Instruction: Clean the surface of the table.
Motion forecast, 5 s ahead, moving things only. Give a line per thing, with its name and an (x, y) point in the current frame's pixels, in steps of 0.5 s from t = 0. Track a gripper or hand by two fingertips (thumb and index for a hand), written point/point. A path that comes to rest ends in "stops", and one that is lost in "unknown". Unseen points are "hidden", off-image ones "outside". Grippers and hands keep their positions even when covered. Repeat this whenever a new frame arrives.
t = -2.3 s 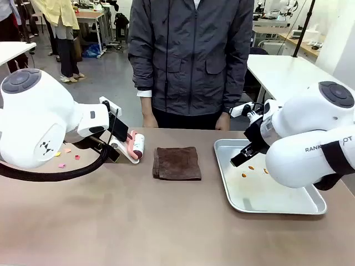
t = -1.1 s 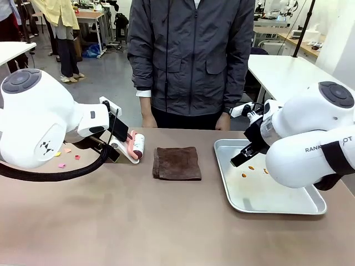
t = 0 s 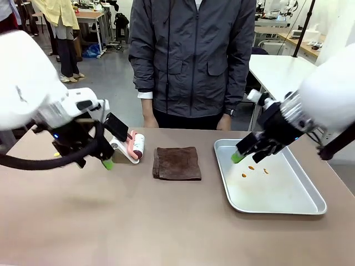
robot's left gripper: (111, 168)/(87, 165) (68, 101)/(54, 124) outside outside outside (13, 77)/(12, 107) (86, 101)/(74, 123) (101, 113)/(85, 131) (106, 115)/(90, 133) (106, 115)/(90, 133) (114, 113)/(99, 130)
robot's right gripper: (253, 162)/(233, 161) (285, 137)/(273, 117) outside outside outside (342, 132)/(332, 109) (266, 132)/(250, 119) (226, 148)/(207, 140) (213, 155)/(194, 147) (214, 155)/(194, 147) (203, 157)/(183, 152)

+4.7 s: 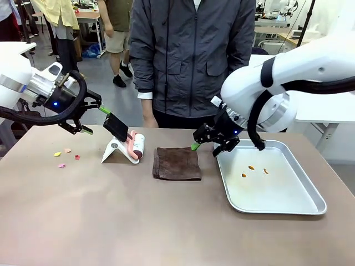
pink lint roller with black handle: (126, 137) (126, 137) (126, 137) (126, 137) (127, 136) (128, 135) (130, 132) (128, 116) (87, 98) (32, 91) (21, 120)
brown cloth: (177, 163) (177, 163) (177, 163) (177, 163) (177, 164) (176, 164) (176, 164) (184, 147) (205, 119) (265, 138) (292, 140)
robot's left gripper: (108, 114)/(93, 132) (114, 114)/(100, 131) (116, 116)/(101, 132) (117, 118)/(105, 132) (118, 121)/(110, 130) (117, 124)/(114, 127) (119, 122)/(115, 125) (115, 109)/(112, 113) (63, 87)/(64, 94) outside outside
robot's right gripper: (213, 156)/(194, 148) (198, 157)/(178, 154) (202, 161)/(181, 158) (200, 160)/(179, 156) (195, 163)/(179, 159) (186, 162)/(182, 161) (185, 162)/(183, 161) (185, 137)/(183, 136) (207, 99)/(206, 96) (268, 123)/(269, 121) (301, 130)/(302, 127)

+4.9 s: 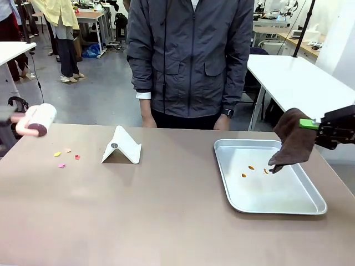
pink lint roller with black handle: (20, 119) (23, 124) (26, 129) (29, 134) (29, 134) (29, 134) (18, 140) (9, 146) (18, 151) (29, 154) (38, 152)
brown cloth: (292, 140) (293, 143) (294, 147) (295, 150) stops
hand on the left: (155, 129)/(151, 135) (157, 128)/(153, 133) (159, 127)/(154, 131) (160, 126)/(155, 129) (122, 111)/(103, 118) (115, 107)/(91, 114) (114, 107)/(90, 114) (113, 108)/(90, 115) (113, 109)/(89, 115) (117, 111)/(97, 116) (140, 119)/(138, 122)
robot's left gripper: outside outside outside outside outside outside outside outside outside (9, 147)/(7, 153) (19, 147)/(17, 152)
robot's right gripper: (298, 127)/(299, 124) (299, 138)/(301, 136) stops

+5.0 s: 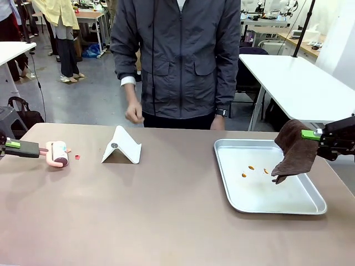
pink lint roller with black handle: (38, 152) (47, 150) (63, 148) (61, 131) (30, 103) (3, 94) (2, 101) (2, 105) stops
brown cloth: (295, 150) (295, 150) (295, 150) (295, 150) (295, 150) (295, 150) (295, 150) (295, 150) (298, 154) (303, 161) (299, 167)
yellow paper scrap: hidden hidden (80, 141) (74, 123) (50, 91) (18, 78) (10, 87) (6, 93) stops
magenta paper scrap: hidden hidden (91, 151) (89, 133) (58, 102) (11, 93) hidden hidden hidden hidden hidden
hand on the left: (140, 119)/(138, 122) (139, 127)/(135, 132) (136, 130)/(133, 136) (138, 129)/(134, 135) (147, 128)/(143, 134) (160, 128)/(156, 134) stops
hand on the right: (211, 131)/(215, 137) (211, 130)/(215, 136) (213, 131)/(217, 137) (213, 131)/(218, 137) (218, 132)/(222, 138) (227, 131)/(230, 138) stops
robot's left gripper: (19, 147)/(17, 152) (29, 145)/(27, 150) (47, 144)/(45, 148) (48, 133)/(47, 139) outside/(0, 106) outside outside stops
robot's right gripper: (300, 138)/(301, 135) (300, 138)/(301, 135) (300, 138)/(301, 135) (300, 137)/(301, 135) (300, 137)/(301, 135) (300, 137)/(301, 135) (300, 137)/(301, 135) (300, 137)/(301, 135) (301, 138)/(302, 136) (305, 150)/(305, 148) (299, 157)/(297, 156)

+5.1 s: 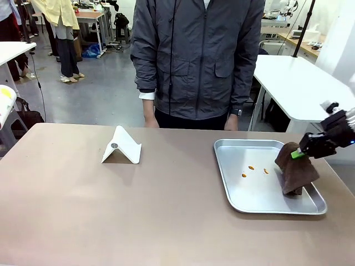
brown cloth: (296, 168) (285, 174) (273, 173) (263, 174) (253, 175) (243, 175) (255, 173) (264, 160) (273, 147) (285, 144) (294, 150)
robot's right gripper: (295, 158)/(293, 157) (278, 165)/(276, 164) (262, 167)/(261, 166) (244, 166)/(243, 165) (228, 170)/(227, 169) (228, 171)/(227, 170) (242, 169)/(241, 168) (264, 169)/(263, 168) (270, 139)/(270, 138) (286, 123)/(288, 121) (298, 139)/(300, 137)

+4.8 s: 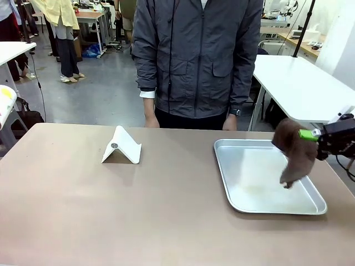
pink lint roller with black handle: (2, 105) (2, 105) (2, 105) (2, 105) (6, 110) (25, 117) (89, 121) (123, 126) (133, 134) stops
brown cloth: (296, 151) (292, 149) (292, 148) (291, 148) (281, 144) (256, 138) (207, 140) (192, 155) (199, 157) (200, 157) (194, 167)
yellow paper scrap: (6, 93) (6, 93) (6, 93) (6, 93) (18, 97) (50, 105) (113, 115) hidden hidden hidden hidden
magenta paper scrap: hidden hidden hidden hidden hidden (41, 122) (114, 129) hidden hidden hidden hidden
peach paper scrap: hidden hidden hidden hidden hidden hidden hidden (138, 124) (145, 134) stops
robot's left gripper: outside outside outside outside outside outside (74, 111)/(72, 118) (114, 116)/(109, 120) (125, 121)/(120, 123) stops
robot's right gripper: (297, 135)/(299, 132) (297, 135)/(298, 132) (296, 134)/(298, 132) (296, 134)/(298, 132) (296, 134)/(298, 132) (257, 125)/(258, 123) (203, 128)/(202, 126) (187, 147)/(187, 145) (200, 145)/(199, 143) (197, 146)/(196, 145) (192, 157)/(191, 156)

